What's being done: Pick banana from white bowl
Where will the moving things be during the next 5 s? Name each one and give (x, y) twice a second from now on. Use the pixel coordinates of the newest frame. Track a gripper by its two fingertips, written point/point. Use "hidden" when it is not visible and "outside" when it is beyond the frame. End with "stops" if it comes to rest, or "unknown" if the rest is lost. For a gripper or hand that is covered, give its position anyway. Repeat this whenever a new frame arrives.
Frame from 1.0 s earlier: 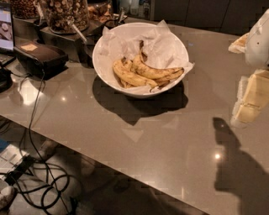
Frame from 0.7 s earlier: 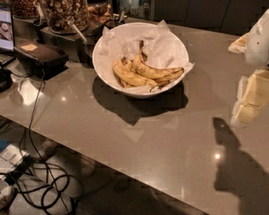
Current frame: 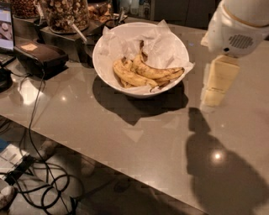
robot gripper: (207, 110)/(202, 43) (203, 109)/(199, 41) (185, 98)/(184, 35) (169, 86)/(169, 29) (163, 80)/(164, 27) (158, 75)/(158, 27) (154, 74)/(155, 31) (154, 76)/(156, 34) (157, 76)/(158, 37) (159, 77)/(159, 38) (158, 79)/(158, 42)

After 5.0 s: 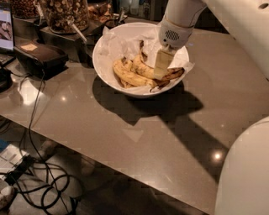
spotted yellow banana: (154, 69) (154, 69) (154, 69) (154, 69) (154, 69) (154, 69) (155, 69) (156, 68) (155, 66) (150, 66) (144, 68)
robot gripper: (158, 79)/(158, 42) (158, 82)/(159, 46) (160, 82)/(160, 46) (160, 82)/(161, 47) (159, 83)/(160, 48) (159, 83)/(159, 62) (159, 83)/(159, 68) (160, 82)/(159, 69) (162, 79)/(160, 67) (158, 78)/(156, 67) (154, 81)/(153, 68)

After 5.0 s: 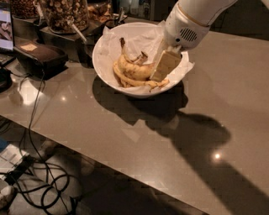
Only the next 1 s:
spotted yellow banana: (144, 68) (142, 70) (140, 77)
robot gripper: (154, 81)/(153, 68) (153, 83)/(152, 70) (153, 91)/(151, 77)

